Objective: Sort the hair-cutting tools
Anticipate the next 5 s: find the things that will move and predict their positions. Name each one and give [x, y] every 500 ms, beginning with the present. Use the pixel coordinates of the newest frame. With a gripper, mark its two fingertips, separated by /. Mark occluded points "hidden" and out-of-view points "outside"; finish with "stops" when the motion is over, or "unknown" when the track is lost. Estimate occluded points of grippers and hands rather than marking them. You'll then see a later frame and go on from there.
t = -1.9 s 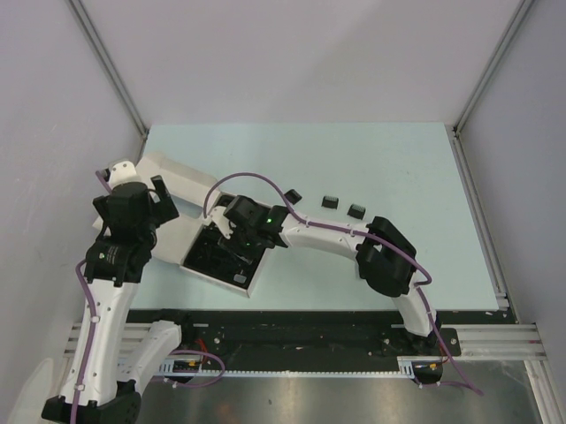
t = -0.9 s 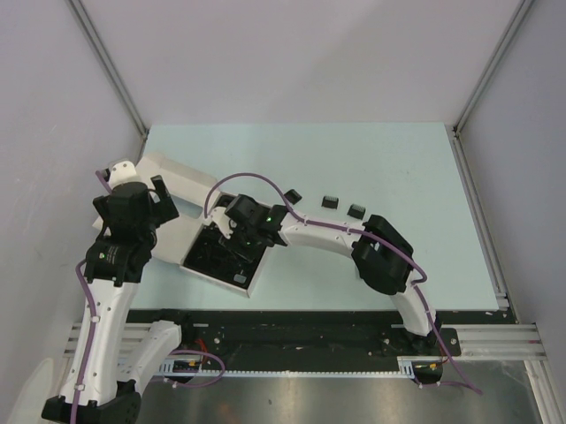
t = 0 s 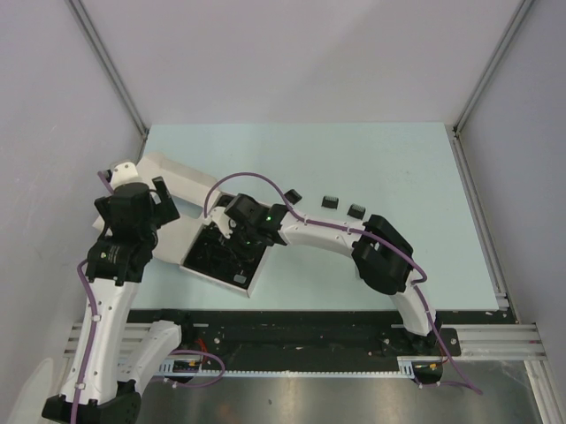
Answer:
robot's left gripper: [127, 216]/[162, 202] [128, 217]/[163, 203] [128, 217]/[164, 203] [129, 218]/[164, 205] [129, 218]/[164, 205] [139, 218]/[174, 206] [142, 218]/[177, 207] [143, 219]/[177, 208] [154, 219]/[187, 211] [191, 234]/[210, 230] [217, 252]/[223, 250]
robot's right gripper: [240, 259]/[240, 258] [240, 260]/[240, 260] [239, 262]/[239, 262] [239, 265]/[239, 264] [237, 266]/[241, 259] [243, 264]/[243, 264] [238, 265]/[238, 265] [239, 268]/[239, 268] stops

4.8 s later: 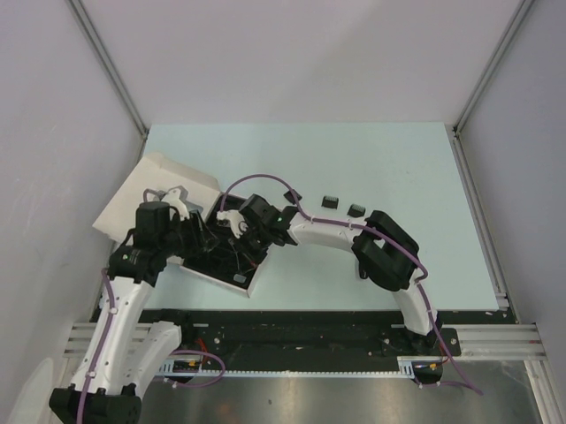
thin black cable: [231, 250] [231, 249] [231, 247] [231, 247] [231, 248] [231, 248] [231, 248] [232, 244] stops
robot's left gripper: [205, 242]/[217, 240] [223, 251]/[225, 250] [230, 252]/[230, 252] [234, 261]/[234, 261] [234, 262]/[234, 262] [232, 264]/[232, 264] [233, 263]/[233, 263] [229, 256]/[229, 256] [226, 244]/[226, 244] stops
robot's right gripper: [242, 271]/[242, 271] [241, 269]/[241, 269] [240, 259]/[240, 259] [240, 263]/[240, 263] [241, 269]/[241, 269] [242, 268]/[242, 268] [243, 268]/[243, 268] [242, 253]/[242, 253] [247, 234]/[247, 234] [249, 246]/[249, 246] [249, 242]/[249, 242]

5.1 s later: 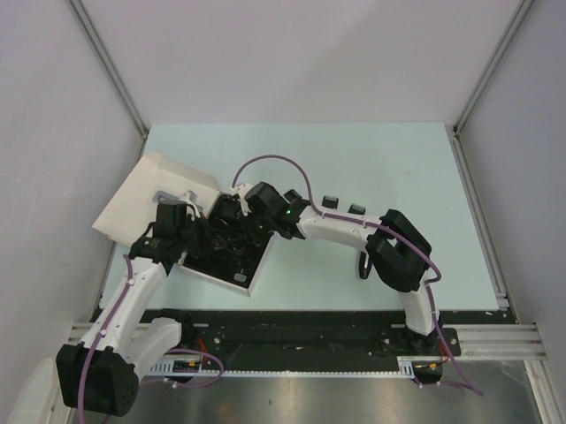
robot's left gripper: [224, 244]/[224, 244] [221, 241]/[223, 240] [216, 241]/[218, 241] [215, 242]/[218, 241] [206, 241]/[225, 234] [197, 237]/[224, 228] [197, 236]/[224, 227] [193, 235]/[221, 226] [189, 235]/[218, 227] [186, 232]/[215, 224] [185, 229]/[214, 222]
robot's right gripper: [249, 239]/[249, 239] [246, 231]/[246, 231] [243, 256]/[243, 256] [241, 243]/[241, 243] [298, 194]/[322, 193] [347, 200]/[373, 207] [350, 206]/[370, 214] [351, 206]/[363, 211] [326, 196]/[340, 201] [269, 197]/[283, 199] [257, 211]/[271, 212]

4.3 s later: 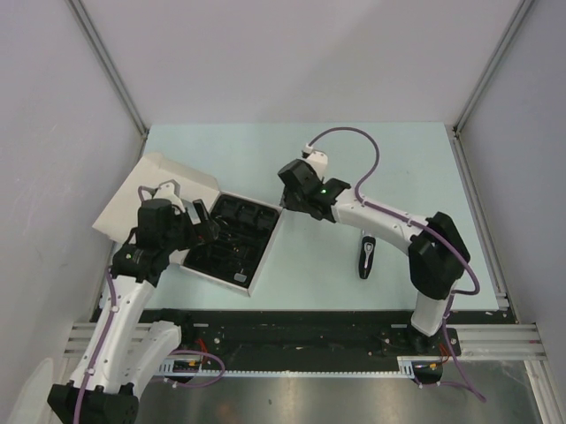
robot's left gripper: [187, 234]/[216, 226] [185, 229]/[214, 221] [184, 229]/[214, 222] [182, 229]/[212, 222] stops
robot's right gripper: [288, 199]/[302, 202] [260, 206]/[274, 208] [259, 218]/[273, 221] [259, 215]/[272, 219] [260, 213]/[273, 217] [258, 209]/[277, 214] [266, 214]/[267, 214] [268, 213]/[268, 213] [255, 208]/[261, 207] [260, 243]/[261, 242] [266, 239]/[266, 239]

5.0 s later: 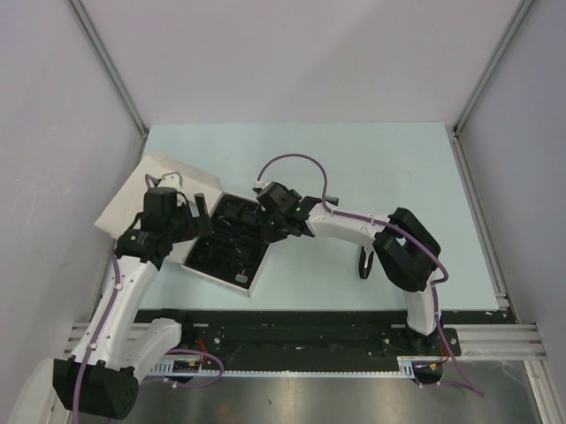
white box with black tray and open lid: [193, 221] [204, 222] [215, 223] [224, 224] [223, 225] [215, 235] [212, 238] stops
thin black cable: [233, 238] [244, 239] [254, 240] [262, 241] [261, 243] [254, 252] stops
black comb guard: [264, 217] [276, 220] [288, 223] [298, 226] [296, 226] [290, 235] [288, 238] stops
black comb guard: [330, 202] hidden hidden hidden [330, 202] [330, 202] [330, 202] [330, 202] [326, 203] [315, 203] [304, 204]
robot's left gripper: [178, 229]/[209, 223] [180, 230]/[210, 224] [195, 249]/[219, 240] [195, 265]/[210, 252] [193, 267]/[207, 254] [189, 264]/[204, 249] [184, 249]/[205, 236] [182, 235]/[211, 224] [182, 230]/[212, 222] stops
robot's right gripper: [266, 239]/[266, 239] [291, 241]/[292, 240] [284, 234]/[285, 233] [285, 212]/[288, 212] [276, 187]/[281, 187] [261, 204]/[264, 204] [276, 192]/[288, 191] [316, 189]/[341, 192] [323, 200]/[345, 203] [325, 200]/[339, 203] [306, 201]/[320, 204]

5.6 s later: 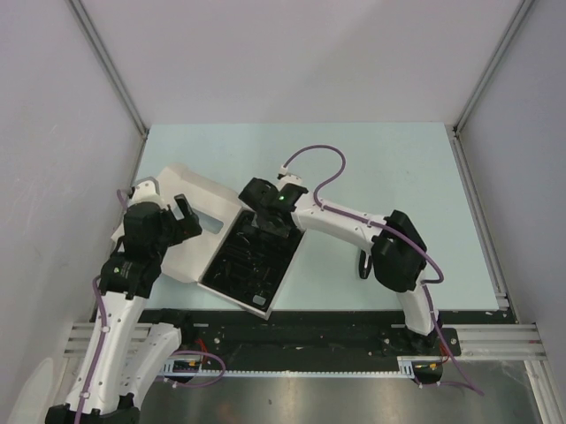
robot's right gripper: [263, 224]/[278, 230] [258, 230]/[272, 236] [260, 228]/[274, 235] [262, 225]/[276, 232] [261, 221]/[283, 230] [266, 221]/[270, 221] [271, 227]/[271, 227] [271, 226]/[271, 226] [271, 229]/[271, 229] stops

